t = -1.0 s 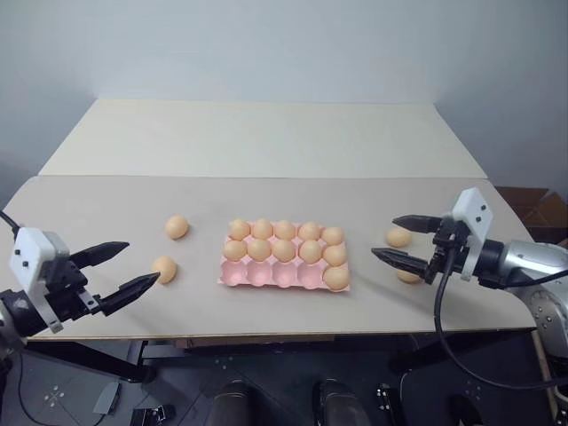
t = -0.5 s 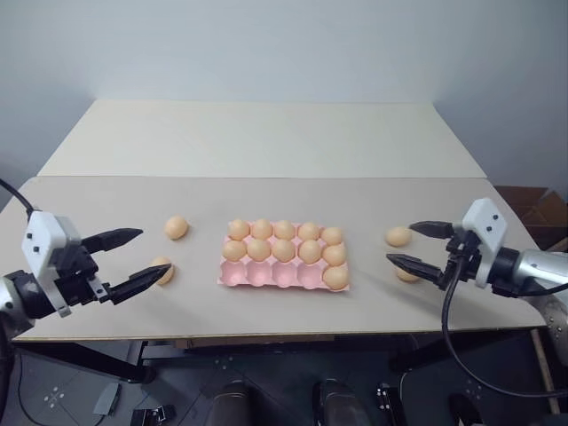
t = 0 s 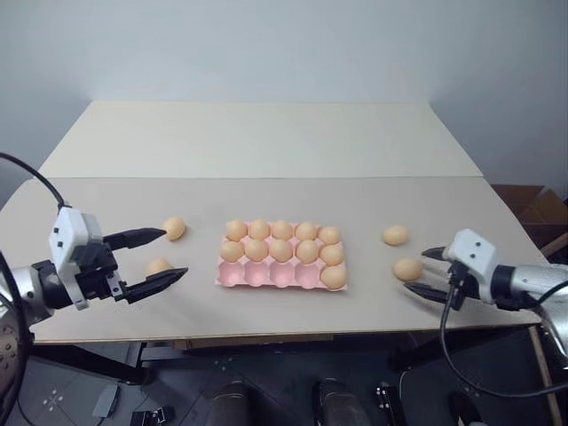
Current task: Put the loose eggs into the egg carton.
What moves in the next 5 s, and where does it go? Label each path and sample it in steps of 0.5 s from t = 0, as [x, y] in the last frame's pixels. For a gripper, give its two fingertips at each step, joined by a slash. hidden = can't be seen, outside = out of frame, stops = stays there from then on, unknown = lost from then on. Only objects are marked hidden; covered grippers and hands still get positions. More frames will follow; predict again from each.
light brown egg: [407, 270] [398, 261] [309, 261] [301, 273] [300, 272] [298, 272] [299, 274] hidden hidden [296, 274] [299, 275]
light brown egg: [395, 235] [395, 235] [392, 235] [389, 234] [389, 233] [386, 232] [382, 232] [306, 254] [271, 270] stops
light brown egg: [159, 272] [158, 272] [154, 272] [153, 272] [152, 272] [148, 277] stops
light brown egg: [173, 229] [172, 229] [168, 229] [167, 229] [166, 230] [162, 232] stops
left gripper: [167, 232]/[188, 269] [163, 233]/[186, 271] [162, 232]/[184, 269] [157, 236]/[179, 272] [145, 246]/[166, 280] [155, 226]/[176, 264] [152, 231]/[173, 268] [154, 230]/[175, 268] [139, 236]/[162, 272] [101, 252]/[126, 283] [106, 270]/[136, 286]
right gripper: [421, 254]/[403, 284] [396, 249]/[383, 269] [309, 239]/[297, 270] [337, 238]/[320, 274] [415, 233]/[393, 265] [400, 221]/[377, 245] [388, 221]/[369, 236] [305, 241]/[292, 263] [301, 241]/[284, 274] [367, 229]/[346, 261] [375, 223]/[354, 255]

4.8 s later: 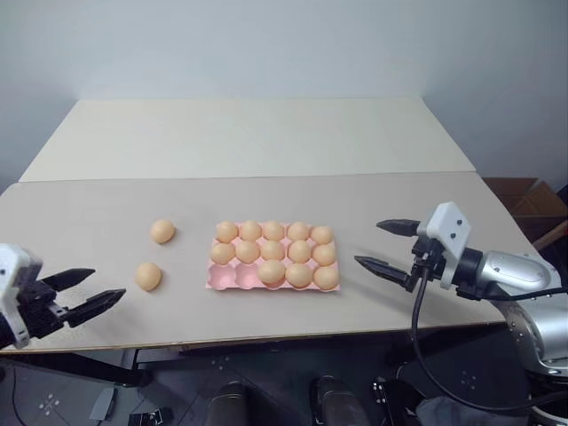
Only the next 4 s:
light brown egg: [148, 276] [144, 275] [164, 265] [220, 264] [244, 273] stops
light brown egg: [162, 232] [161, 232] [164, 231] [165, 230] hidden [168, 230] [168, 230] [171, 231] [186, 240]
left gripper: [95, 271]/[126, 290] [123, 270]/[152, 279] [159, 258]/[183, 269] [219, 252]/[235, 274] [221, 239]/[233, 271] [136, 253]/[161, 279] [133, 225]/[166, 237] [164, 221]/[190, 229] [188, 226]/[206, 243]
right gripper: [375, 225]/[354, 256] [375, 220]/[353, 253] [376, 212]/[352, 244] [375, 208]/[349, 240] [371, 207]/[345, 241] [371, 210]/[346, 243] [372, 208]/[348, 241] [372, 204]/[346, 239] [376, 203]/[349, 238]

